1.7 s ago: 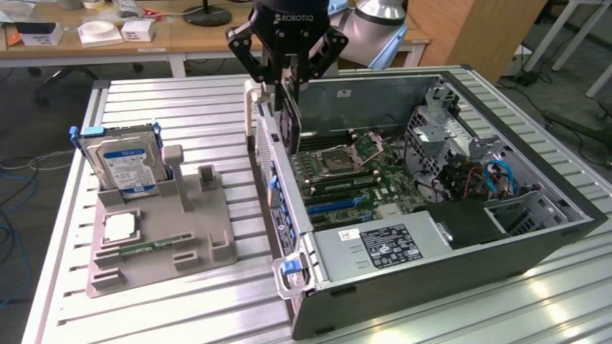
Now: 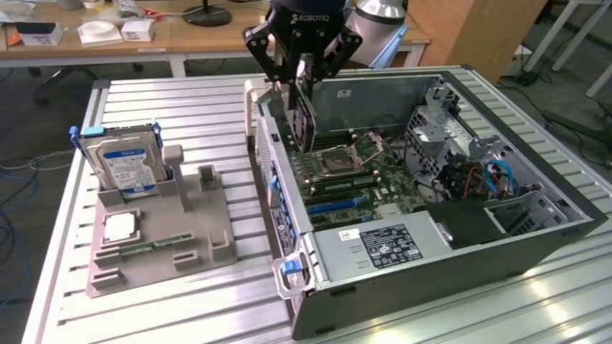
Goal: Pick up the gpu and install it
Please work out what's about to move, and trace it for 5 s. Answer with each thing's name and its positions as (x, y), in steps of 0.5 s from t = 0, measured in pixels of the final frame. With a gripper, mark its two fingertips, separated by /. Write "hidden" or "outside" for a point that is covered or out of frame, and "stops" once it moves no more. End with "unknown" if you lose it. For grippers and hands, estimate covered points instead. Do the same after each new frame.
graphics card with black cooler: (300, 111) (304, 111) (309, 110) (313, 110) (315, 109) (318, 109) (320, 109) (324, 108) (329, 107) (333, 107) (334, 107)
gripper: (303, 107)/(290, 108) (306, 106)/(294, 107) (309, 106)/(298, 107) (313, 106)/(301, 107) (316, 106)/(305, 107) (320, 105)/(308, 106) (322, 105)/(311, 106) (326, 105)/(314, 106) (330, 104)/(318, 106) (335, 104)/(323, 105) (336, 104)/(324, 105)

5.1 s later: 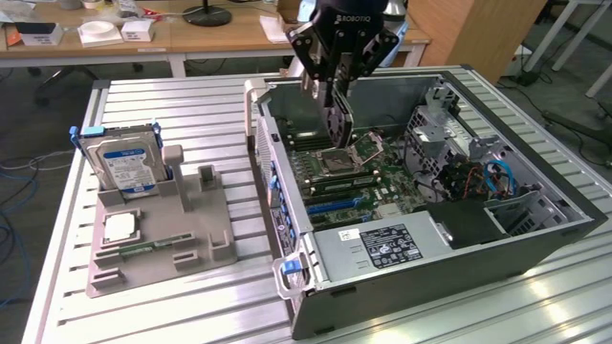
graphics card with black cooler: (335, 107) (338, 107) (341, 106) (346, 105) (350, 105) (355, 104) (360, 103) (363, 103) (366, 103) (368, 103) (371, 102)
gripper: (336, 104)/(325, 105) (339, 104)/(328, 105) (343, 103)/(332, 104) (350, 103)/(339, 104) (355, 102)/(344, 103) (359, 102)/(349, 103) (363, 102)/(352, 103) (366, 101)/(355, 102) (367, 101)/(357, 102) (370, 101)/(360, 102) (373, 101)/(363, 102)

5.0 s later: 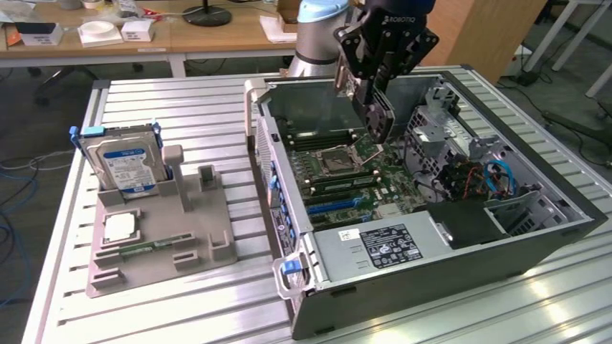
graphics card with black cooler: (371, 102) (373, 102) (375, 102) (377, 102) (380, 101) (382, 101) stops
gripper: (373, 101)/(363, 102) (376, 101)/(365, 102) (378, 101)/(368, 101) (380, 100)/(370, 101) (383, 100)/(373, 101) (385, 100)/(375, 101) (388, 100)/(378, 101) stops

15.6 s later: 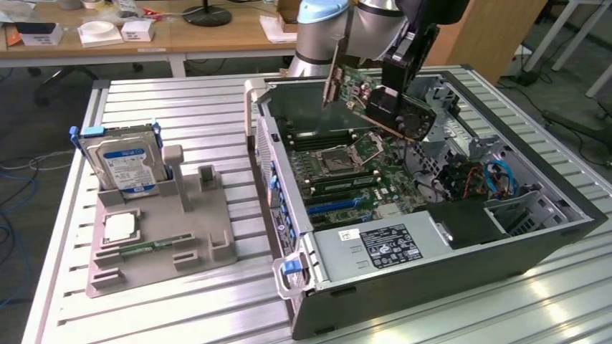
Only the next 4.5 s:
graphics card with black cooler: (379, 103) (378, 105) (377, 106) (375, 108) (374, 110) (372, 114) (371, 117) (369, 121) (369, 125) (368, 128)
gripper: (392, 104)/(388, 109) (392, 104)/(388, 110) (391, 104)/(388, 110) (390, 105)/(388, 112) (388, 108)/(387, 114) (387, 111)/(386, 118) (385, 115)/(386, 122) (384, 118)/(385, 125) (383, 121)/(385, 128) (381, 124)/(385, 131)

